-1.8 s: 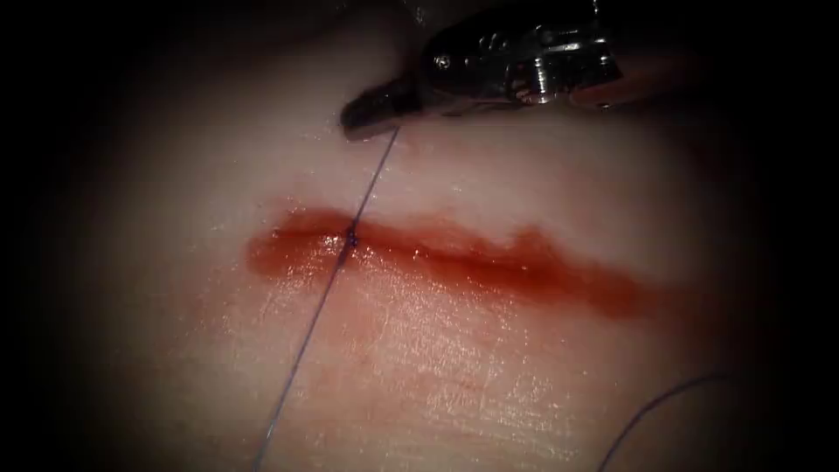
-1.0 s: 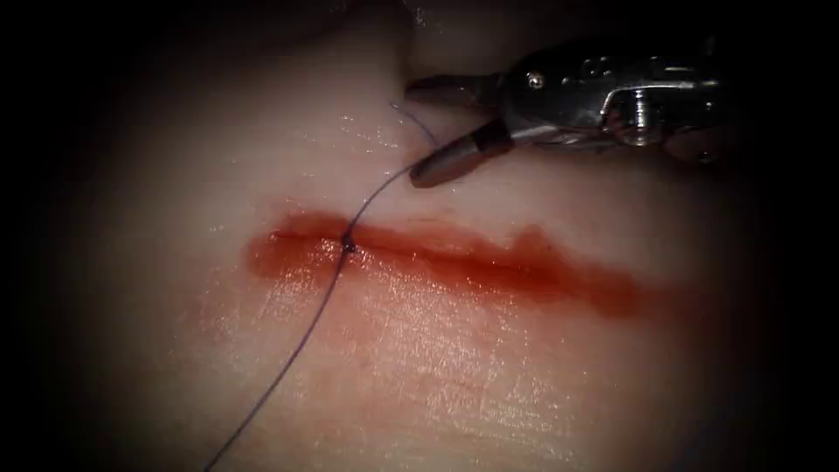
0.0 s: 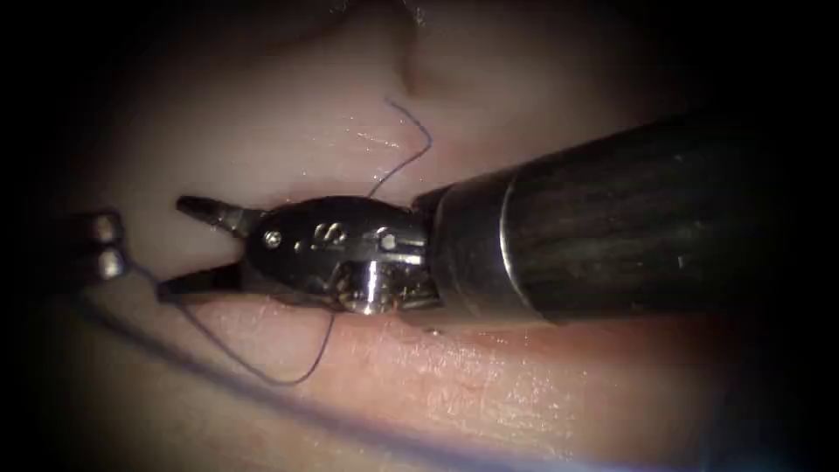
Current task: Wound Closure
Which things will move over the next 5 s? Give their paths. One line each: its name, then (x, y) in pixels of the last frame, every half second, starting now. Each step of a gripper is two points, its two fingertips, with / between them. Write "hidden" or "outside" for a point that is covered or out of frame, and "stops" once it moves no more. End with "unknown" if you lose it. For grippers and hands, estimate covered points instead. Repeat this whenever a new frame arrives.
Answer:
blue suture thread: (302, 383) (364, 298) (410, 242) (390, 306) (370, 370) (368, 367) (367, 365) (388, 370) (383, 374) (342, 350) (380, 249)
short blue suture piece: (421, 128) (420, 128) (419, 128) (419, 130) (418, 132) (418, 132) (418, 132) (415, 126) (395, 105) (372, 127) (346, 191)
left gripper: (119, 226)/(126, 261) (210, 176)/(214, 204) (280, 148)/(283, 170) (273, 207)/(274, 227) (266, 266)/(266, 285) (298, 282)/(298, 300) (329, 297)/(329, 316) (335, 303)/(335, 323) (321, 308)/(321, 327) (265, 258)/(265, 276) outside
right gripper: (178, 203)/(159, 292) (180, 235)/(171, 335) (194, 255)/(192, 362) (252, 223)/(246, 323) (309, 191)/(300, 285) (351, 189)/(330, 249) (392, 187)/(360, 213) (351, 167)/(341, 174) (343, 139)/(339, 143) (333, 169)/(327, 179) (319, 228)/(313, 238)

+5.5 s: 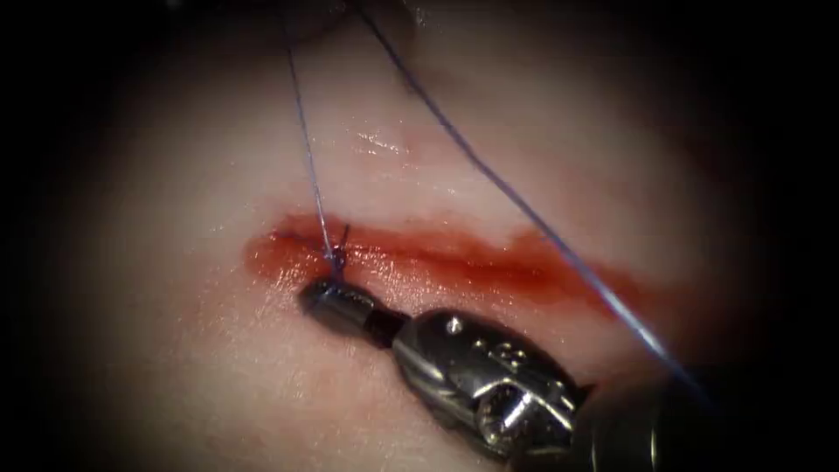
blue suture thread: (439, 131) (465, 105) (329, 197) (333, 215) (338, 227) (342, 232) (336, 237) (334, 231) (354, 196) (340, 213) (335, 213)
short blue suture piece: (319, 262) (312, 282) (328, 315) (295, 351) (279, 370) (275, 378) (296, 396) (348, 390) (430, 297) (434, 318) (433, 326)
right gripper: (305, 290)/(300, 299) (298, 315)/(292, 326) (300, 338)/(299, 353) (296, 342)/(295, 355) (293, 349)/(291, 361) (287, 359)/(286, 371) (320, 352)/(319, 413) (372, 317)/(365, 439) (403, 231)/(376, 338) (446, 197)/(417, 301) (384, 165)/(351, 261)

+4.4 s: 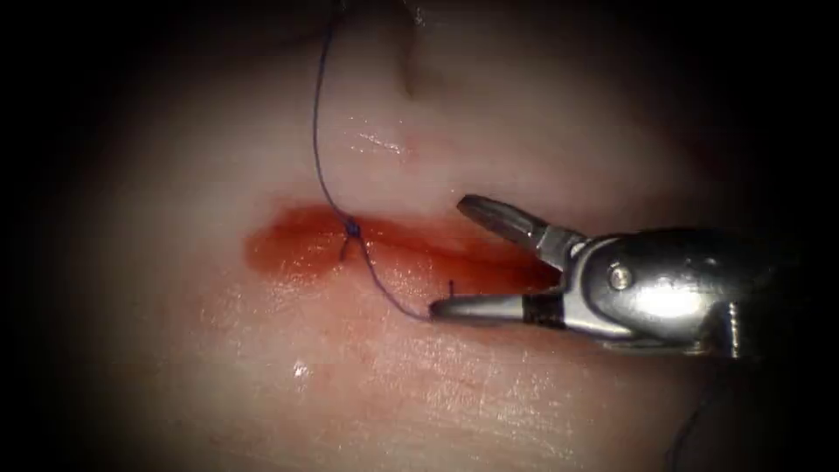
blue suture thread: (341, 212) (336, 213) (331, 214) (345, 205) (364, 194) (378, 186) (371, 186) (252, 206) (273, 183) (363, 140) (427, 171)
short blue suture piece: (434, 316) (433, 324) (432, 333) (434, 332) (438, 329) (431, 313) stops
left gripper: outside outside outside outside outside outside outside outside outside (345, 33)/(345, 50) (390, 47)/(389, 63)
right gripper: (459, 203)/(430, 309) (397, 172)/(364, 269) (335, 140)/(299, 228) (288, 168)/(265, 224) (244, 210)/(240, 228) (264, 194)/(260, 208) (343, 144)/(312, 236) (458, 154)/(431, 244) (576, 152)/(550, 234) (678, 129)/(654, 203) (703, 125)/(680, 199)

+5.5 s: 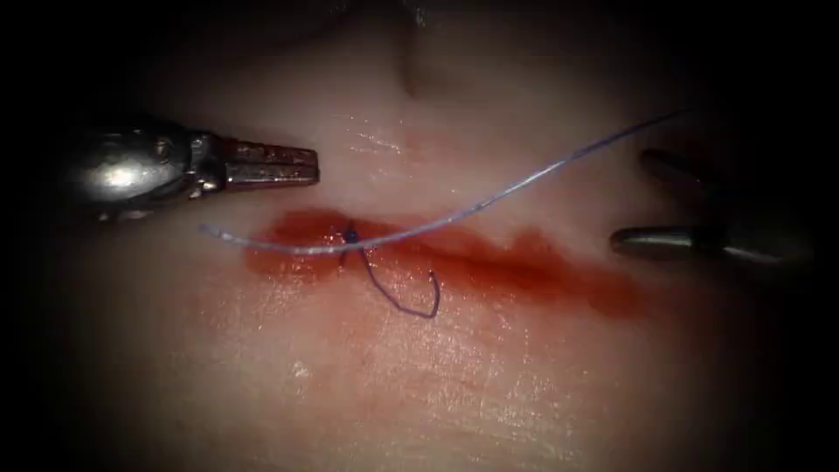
blue suture thread: (452, 218) (459, 235) (472, 207) (468, 233) (465, 257) (462, 270) (499, 367) (638, 427) (645, 427) hidden hidden
short blue suture piece: (431, 313) (431, 313) (431, 313) (434, 305) (433, 297) (424, 287) (377, 245) (329, 202) (326, 205) (326, 209) (296, 196)
left gripper: (317, 157)/(319, 176) (437, 302)/(437, 320) (437, 302)/(437, 337) (441, 275)/(445, 319) (443, 253)/(449, 301) (435, 253)/(439, 277) (383, 209)/(386, 230) (331, 181)/(333, 202) (327, 185)/(329, 206) (329, 187)/(331, 208) (298, 169)/(300, 190)
right gripper: (641, 159)/(611, 240) (581, 180)/(551, 270) (557, 195)/(530, 282) (549, 200)/(522, 286) (541, 205)/(514, 291) (534, 209)/(506, 297) (454, 225)/(430, 321) (331, 226)/(311, 326) (272, 206)/(250, 292) (242, 234)/(235, 258) (249, 232)/(240, 262)

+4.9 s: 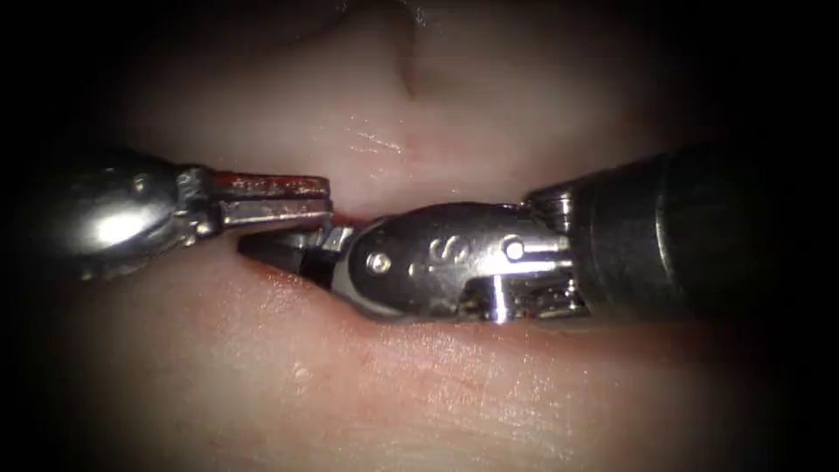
short blue suture piece: (326, 210) (174, 142) (156, 130) (182, 155) (170, 199) (157, 244) (152, 275) (176, 256) (200, 236) (217, 222) (223, 218)
left gripper: (329, 186)/(332, 207) (173, 100)/(176, 121) (156, 92)/(160, 113) (194, 136)/(199, 186) (181, 172)/(188, 223) (168, 208)/(176, 259) (157, 231)/(167, 285) (158, 207)/(169, 268) (158, 182)/(171, 250) (173, 167)/(187, 243) (208, 164)/(224, 250)
right gripper: (241, 237)/(237, 248) (279, 211)/(252, 320) (366, 184)/(332, 303) (376, 102)/(343, 202) (399, 101)/(367, 195) (422, 100)/(391, 188) (441, 101)/(411, 184) (444, 108)/(414, 193) (447, 114)/(416, 202) (470, 125)/(440, 217) (523, 142)/(493, 242)

